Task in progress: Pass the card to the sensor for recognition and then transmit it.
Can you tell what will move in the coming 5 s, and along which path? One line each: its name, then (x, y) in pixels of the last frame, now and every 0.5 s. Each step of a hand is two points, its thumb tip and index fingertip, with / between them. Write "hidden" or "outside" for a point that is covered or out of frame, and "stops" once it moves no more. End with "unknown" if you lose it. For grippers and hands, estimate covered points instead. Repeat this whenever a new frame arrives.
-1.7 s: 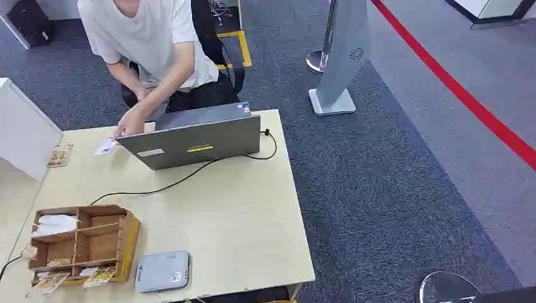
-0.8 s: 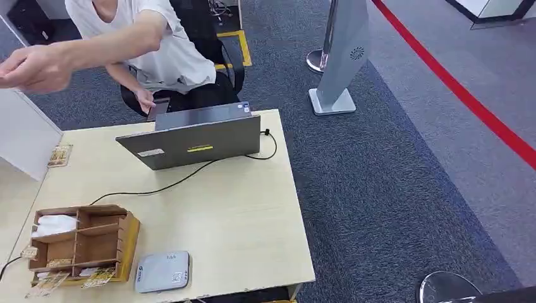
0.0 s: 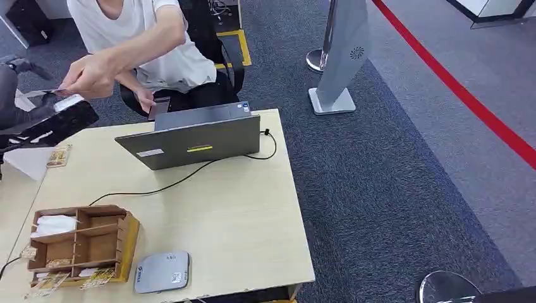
white ID card: (52, 91) (70, 135) (89, 179) (107, 223) (113, 230) (134, 255) (147, 268) (154, 280) (152, 256) (119, 216) (80, 174)
grey robot hand: (52, 96)/(49, 77) (71, 136)/(65, 122) (90, 175)/(82, 166) (110, 214)/(99, 211) (110, 224)/(101, 221) (134, 246)/(126, 244) (149, 262)/(144, 255) (156, 277)/(151, 269) (152, 253)/(146, 246) (118, 216)/(105, 201) (77, 179)/(56, 153)
human hand on the right: (62, 91)/(59, 89) (108, 95)/(107, 95) (154, 98)/(156, 101) (200, 101)/(204, 107) (200, 105)/(205, 109) (201, 105)/(206, 109) (200, 105)/(206, 109) (202, 105)/(207, 109) (186, 98)/(191, 102) (141, 105)/(144, 111) (90, 116)/(91, 124)

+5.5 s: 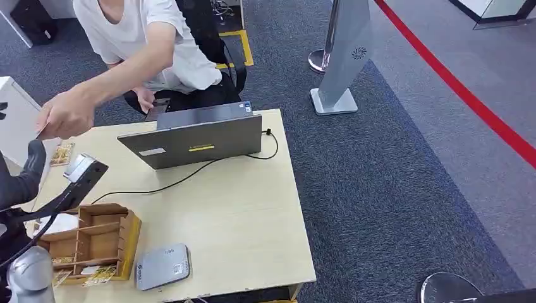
white ID card: (40, 132) (69, 137) (98, 142) (121, 146) stops
grey robot hand: (36, 141)/(7, 105) (65, 199)/(46, 156) (94, 257)/(86, 207) (111, 302)/(106, 246) (79, 300)/(51, 246) (59, 302)/(28, 266) (65, 301)/(32, 257) (90, 291)/(53, 245) (114, 278)/(83, 230) (127, 284)/(101, 235) (126, 284)/(100, 234)
human hand on the right: (39, 126)/(39, 136) (72, 81)/(69, 88) (106, 36)/(100, 39) (132, 1)/(124, 0) stops

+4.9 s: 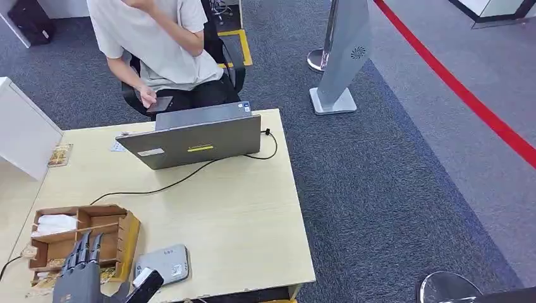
grey robot hand: (127, 283)/(101, 234) (119, 289)/(94, 237) (115, 291)/(90, 239) (103, 293)/(81, 250) (83, 289)/(83, 280) (79, 290)/(84, 284) (79, 291)/(85, 286) (80, 290)/(85, 284) (96, 299)/(67, 250) (84, 302)/(50, 254) (50, 302)/(15, 267)
human hand on the right: (129, 0)/(121, 0) (129, 1)/(120, 0) (129, 1)/(120, 0) (128, 0)/(118, 0) (125, 2)/(116, 0) (121, 3)/(112, 0) (116, 3)/(107, 0) (107, 4)/(99, 3) (105, 3)/(95, 0) (102, 3)/(92, 0) (100, 3)/(90, 1)

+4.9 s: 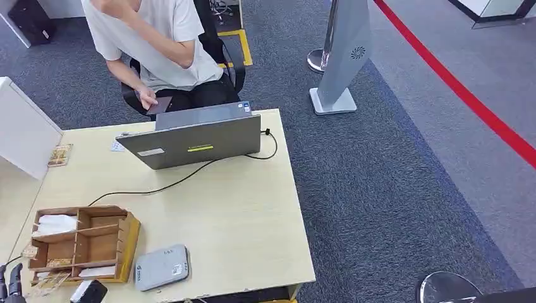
yellow patterned card: (48, 284) (48, 284) (51, 283) (58, 281) (61, 280) (61, 280) (61, 280) (61, 280) (63, 275) hidden hidden
grey robot hand: (54, 302)/(21, 264) (42, 302)/(3, 273) outside (59, 300)/(20, 256) (65, 294)/(26, 250) (75, 286)/(36, 241) (83, 287)/(46, 244) (72, 284)/(48, 259) (64, 275)/(64, 269) (66, 267)/(40, 239) (67, 258)/(16, 209)
human hand on the right: (100, 3)/(90, 1) (88, 64)/(79, 72) (74, 164)/(64, 184) (85, 186)/(70, 200) (89, 194)/(73, 206) stops

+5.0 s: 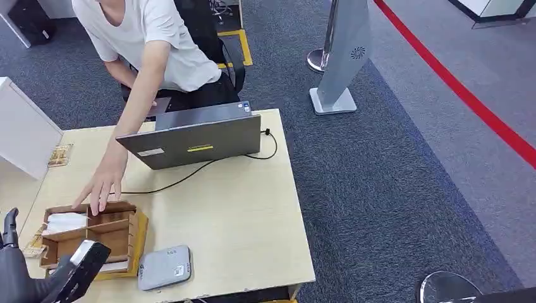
grey robot hand: (67, 258)/(16, 209) (64, 274)/(15, 226) (60, 291)/(14, 243) (56, 299)/(10, 255) (52, 301)/(5, 263) (49, 302)/(0, 272) (58, 300)/(14, 263) (68, 296)/(28, 254) (59, 288)/(53, 275) (58, 282)/(58, 274) (41, 244)/(39, 234)
human hand on the right: (89, 195)/(73, 207) (89, 195)/(73, 207) (89, 195)/(73, 207) (89, 195)/(73, 207) (89, 195)/(73, 207) (89, 195)/(73, 207) (89, 195)/(73, 207) (89, 195)/(73, 207) (89, 195)/(73, 207) (89, 196)/(73, 208) (73, 172)/(51, 195)

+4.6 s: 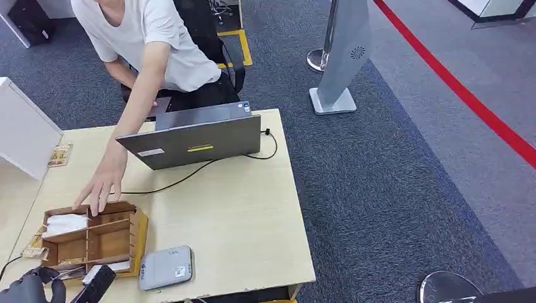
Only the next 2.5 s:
yellow patterned card: (64, 274) hidden hidden hidden (14, 146) (58, 155)
grey robot hand: (58, 280)/(59, 273) (37, 235)/(34, 224) (17, 190)/(10, 175) outside (3, 167)/(0, 142) outside
human hand on the right: (89, 196)/(73, 208) (69, 166)/(45, 192) (48, 136)/(18, 175) (0, 123)/(0, 136) (11, 138)/(11, 145) (54, 144)/(55, 156)

